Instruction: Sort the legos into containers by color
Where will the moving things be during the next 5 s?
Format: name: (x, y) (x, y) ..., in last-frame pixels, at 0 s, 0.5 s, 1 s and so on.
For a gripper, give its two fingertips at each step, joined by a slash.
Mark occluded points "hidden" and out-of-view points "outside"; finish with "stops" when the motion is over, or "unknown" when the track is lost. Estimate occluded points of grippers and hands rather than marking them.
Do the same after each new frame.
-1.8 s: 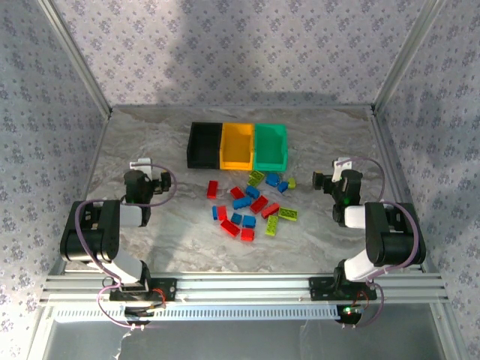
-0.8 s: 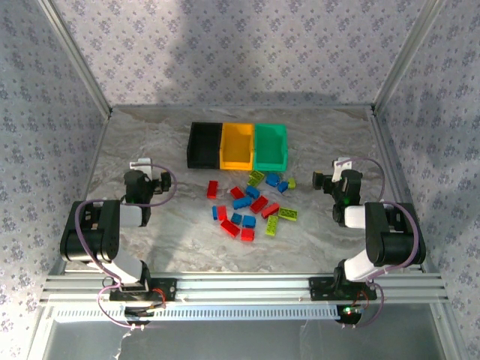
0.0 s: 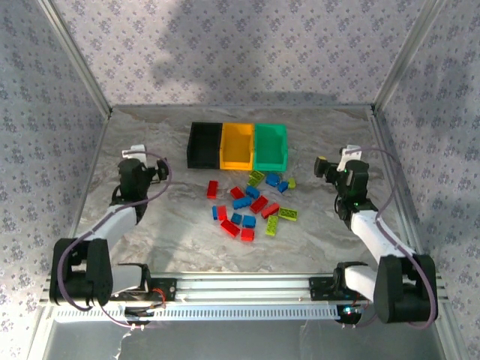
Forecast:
red lego brick: (212, 189) (212, 189) hidden hidden (212, 189) hidden hidden (243, 146) hidden (238, 145) (238, 145)
robot's left gripper: (134, 163)/(160, 160) (174, 183)/(197, 180) (204, 197)/(222, 197) (203, 193)/(219, 195) (209, 192)/(216, 193) (211, 170)/(218, 171) (233, 149)/(240, 150) (237, 147)/(247, 149) (233, 157)/(245, 160) (245, 184)/(261, 192) (263, 222)/(279, 232)
robot's right gripper: (322, 158)/(350, 161) (295, 173)/(321, 175) (296, 181)/(323, 182) (292, 181)/(319, 182) (291, 181)/(319, 181) (291, 181)/(318, 181) (293, 181)/(320, 182) (293, 181)/(320, 181) (293, 181)/(320, 181) (292, 183)/(320, 183) (311, 177)/(337, 183)

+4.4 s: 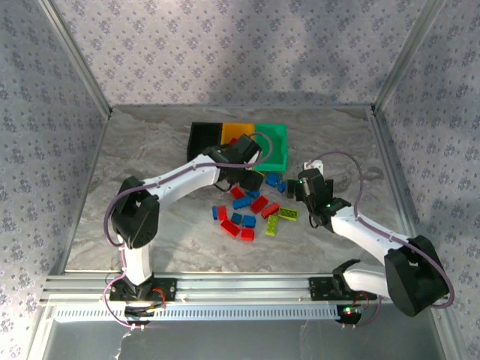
lime green lego brick: (271, 226) hidden hidden hidden hidden hidden hidden (208, 146) (206, 150) stops
robot's left gripper: (240, 178)/(255, 184) (262, 217)/(278, 228) (261, 228)/(278, 237) (266, 231)/(276, 236) (264, 221)/(271, 225) (214, 168)/(222, 169) (199, 149)/(206, 149) (197, 146)/(212, 148) (191, 166)/(207, 168) (193, 181)/(208, 184) (193, 192)/(208, 195)
robot's right gripper: (292, 182)/(319, 182) (308, 177)/(335, 182) (309, 178)/(335, 184) (309, 177)/(335, 184) (309, 177)/(335, 184) (308, 177)/(335, 184) (307, 178)/(333, 184) (305, 180)/(331, 185) (291, 185)/(315, 187) (264, 179)/(281, 176) (262, 179)/(279, 175)

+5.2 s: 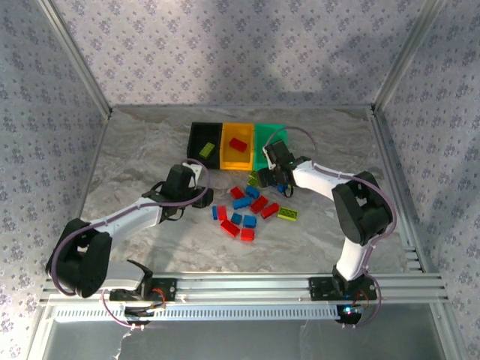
robot's left gripper: (195, 191)/(210, 193) (196, 191)/(210, 193) (196, 191)/(210, 194) (195, 192)/(210, 194) (195, 191)/(210, 194) (195, 194)/(210, 196) (204, 211)/(219, 213) (219, 209)/(234, 213) (219, 230)/(237, 228) (222, 232)/(238, 225) (225, 232)/(234, 227)
robot's right gripper: (263, 179)/(280, 174) (266, 182)/(275, 179) (265, 160)/(274, 158) (262, 150)/(277, 147) (270, 155)/(286, 152) (278, 173)/(295, 171) (281, 181)/(297, 179) (277, 187)/(292, 184) (276, 188)/(291, 185) stops

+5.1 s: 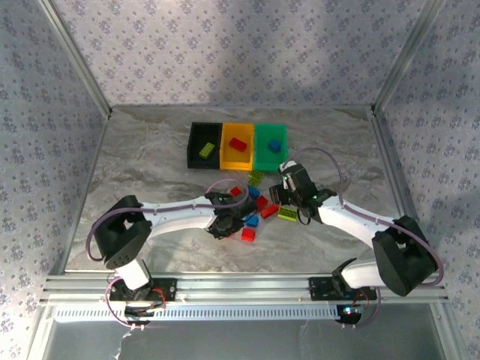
red lego brick: (229, 229) hidden hidden hidden (233, 155) hidden (233, 155) stops
lime green lego brick: (288, 214) (288, 214) (288, 214) (288, 214) (288, 214) (288, 214) (286, 215) (282, 217) (279, 219) hidden (211, 157)
robot's left gripper: (224, 231)/(230, 228) (218, 192)/(225, 191) (233, 143)/(239, 143) (230, 144)/(239, 144) (227, 145)/(239, 147) (225, 179)/(239, 182) (220, 189)/(234, 191) (218, 193)/(232, 195) (195, 193)/(210, 194) (163, 193)/(179, 189) (168, 197)/(183, 194)
robot's right gripper: (274, 190)/(290, 186) (274, 191)/(289, 187) (274, 191)/(289, 187) (273, 190)/(288, 186) (273, 191)/(288, 187) (282, 199)/(298, 198) (276, 214)/(294, 214) (269, 221)/(286, 217) (274, 219)/(281, 217) (261, 189)/(268, 188) (207, 155)/(213, 153)

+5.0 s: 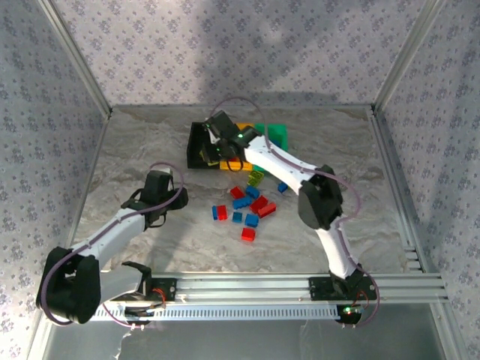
lime green lego brick: (211, 157) (207, 151) (203, 145) (199, 140) stops
blue lego brick: (253, 192) hidden hidden hidden hidden hidden hidden hidden hidden hidden (264, 156)
robot's left gripper: (168, 197)/(183, 194) (170, 194)/(184, 191) (170, 193)/(185, 191) (175, 193)/(190, 191) (176, 193)/(190, 191) stops
robot's right gripper: (208, 155)/(214, 154) (195, 142)/(207, 141) (203, 166)/(217, 163) (249, 191)/(261, 189) (250, 191)/(259, 189) (250, 191)/(256, 190) (249, 192)/(258, 190) (251, 192)/(257, 190) (263, 158)/(270, 157) (260, 157)/(271, 156) (240, 202)/(252, 194)

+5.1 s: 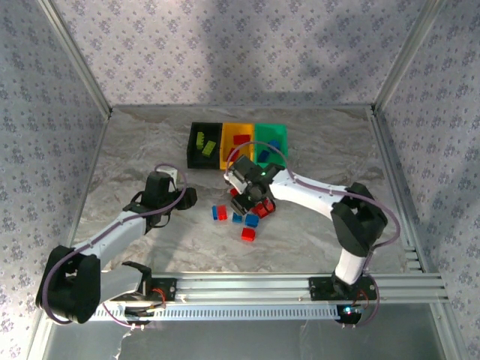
robot's left gripper: (179, 195)/(193, 193) (179, 195)/(194, 194) (179, 195)/(194, 194) (179, 195)/(194, 194) (180, 196)/(194, 194) (180, 196)/(194, 194) (180, 196)/(194, 194) (183, 197)/(198, 197) (214, 193)/(229, 193) (227, 191)/(242, 189) (227, 195)/(242, 192)
robot's right gripper: (239, 207)/(250, 198) (237, 210)/(245, 198) (240, 206)/(246, 196) (239, 210)/(247, 199) (242, 208)/(246, 204) (262, 162)/(268, 160) (260, 146)/(270, 145) (266, 169)/(278, 167) (281, 189)/(292, 187) (285, 193)/(297, 191) (283, 194)/(294, 192)

